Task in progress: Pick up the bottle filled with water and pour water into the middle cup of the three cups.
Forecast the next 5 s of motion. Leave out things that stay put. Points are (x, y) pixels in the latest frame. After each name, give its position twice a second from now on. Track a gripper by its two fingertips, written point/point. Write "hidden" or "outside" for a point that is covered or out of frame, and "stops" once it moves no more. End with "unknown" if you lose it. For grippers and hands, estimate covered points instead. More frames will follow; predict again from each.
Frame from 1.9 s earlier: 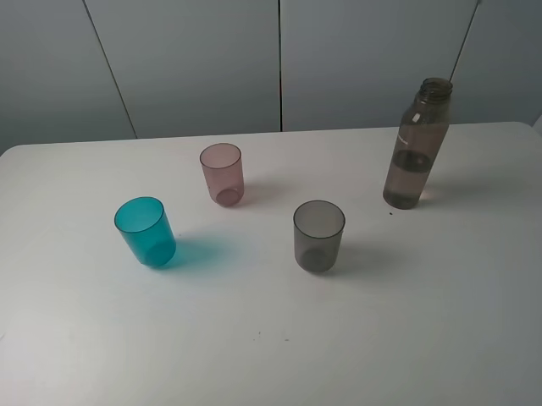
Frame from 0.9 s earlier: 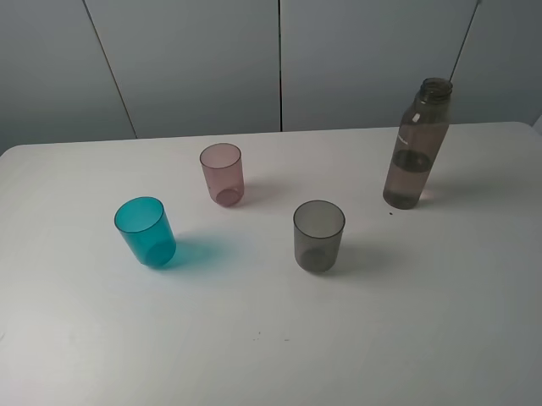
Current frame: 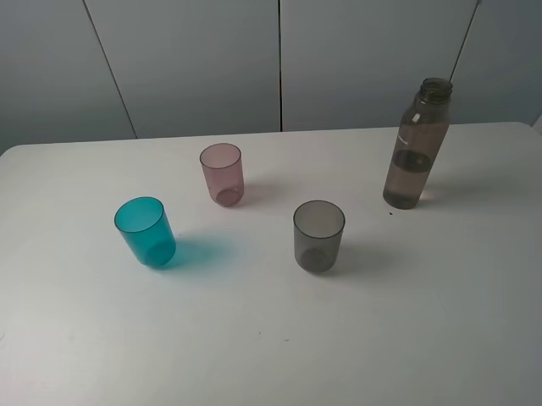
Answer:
smoky translucent water bottle: (417, 145) (417, 145) (417, 145) (417, 145) (417, 145) (417, 145) (417, 145) (417, 145) (417, 145) (415, 143) (415, 114)
black robot gripper: outside (507, 105)/(513, 98) (460, 141)/(466, 135) (414, 177)/(421, 172) (395, 194)/(406, 189) (383, 178)/(418, 168) (381, 161)/(434, 154) (380, 157)/(440, 152) (379, 154)/(440, 151) (387, 150)/(434, 151) (385, 124)/(432, 125)

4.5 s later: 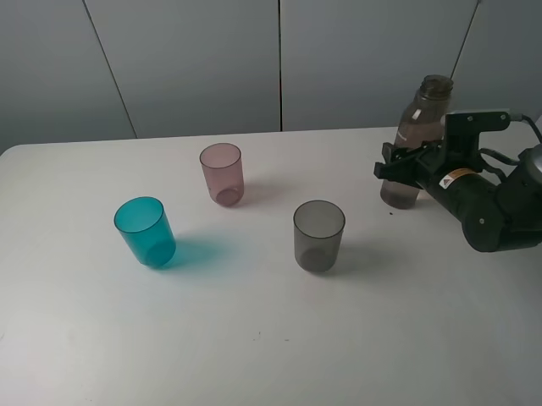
smoky translucent water bottle: (415, 144) (415, 115) (389, 90) (325, 70) (313, 84) (303, 99) (295, 112) (294, 115) (292, 118) (285, 111) (281, 115)
black robot gripper: (387, 151)/(434, 152) (385, 125)/(432, 126) (361, 105)/(407, 100) (305, 92)/(346, 74) (300, 106)/(329, 79) (297, 122)/(314, 85) (295, 136)/(301, 90) (296, 138)/(297, 93) (296, 140)/(293, 95) (290, 133)/(287, 88) (286, 137)/(282, 93)

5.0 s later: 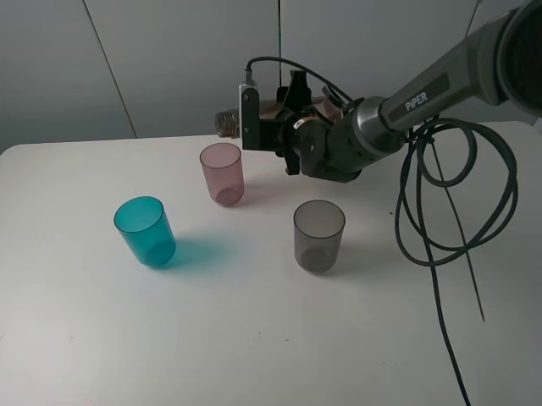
smoky translucent water bottle: (280, 116) (281, 116) (282, 115) (283, 113) (284, 111) (281, 105) (276, 103) (274, 101) (269, 99) (266, 99) (268, 93)
black robot gripper: (286, 137)/(282, 94) (289, 136)/(279, 94) (291, 134)/(276, 93) (293, 132)/(275, 91) (294, 130)/(275, 90) (292, 125)/(271, 85) (288, 121)/(266, 84) (287, 119)/(263, 83) (283, 117)/(257, 82) (281, 117)/(253, 82) (280, 113)/(258, 73)

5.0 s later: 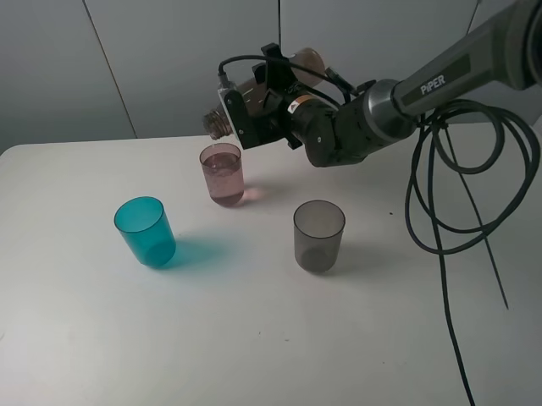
smoky translucent water bottle: (268, 92) (271, 71) (315, 62) (389, 59) (386, 82) (384, 105) (381, 129) stops
black robot gripper: (279, 113)/(258, 73) (273, 94)/(282, 49) (299, 88)/(337, 58) (357, 75)/(407, 69) (357, 97)/(405, 91) (357, 119)/(403, 113) (357, 140)/(401, 135) (346, 145)/(411, 135) (397, 110)/(453, 97) (451, 74)/(495, 57) outside

